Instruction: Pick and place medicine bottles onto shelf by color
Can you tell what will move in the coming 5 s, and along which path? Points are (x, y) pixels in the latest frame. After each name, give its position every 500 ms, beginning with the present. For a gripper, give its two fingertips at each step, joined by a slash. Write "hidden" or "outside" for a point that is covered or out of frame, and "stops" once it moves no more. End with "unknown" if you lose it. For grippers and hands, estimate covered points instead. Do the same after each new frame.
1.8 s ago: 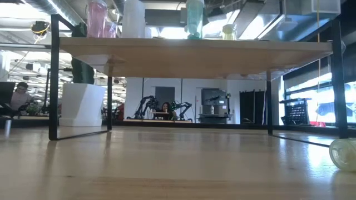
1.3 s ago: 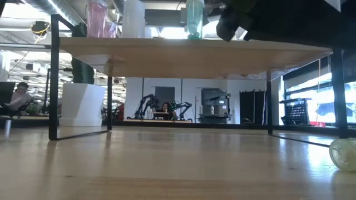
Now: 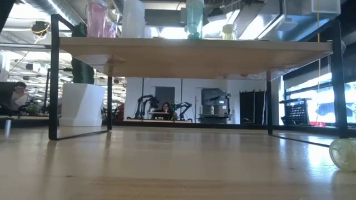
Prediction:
left gripper: outside (342, 68)/(355, 22) (340, 85)/(355, 51) (349, 103)/(355, 75) (355, 123)/(355, 94) (355, 141)/(355, 114) (355, 153)/(355, 128) (355, 165)/(355, 143) outside outside outside

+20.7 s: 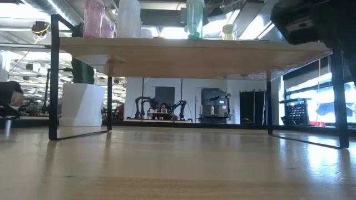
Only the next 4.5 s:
translucent yellow medicine bottle: hidden hidden hidden hidden (342, 12) hidden (241, 19) (241, 20) stops

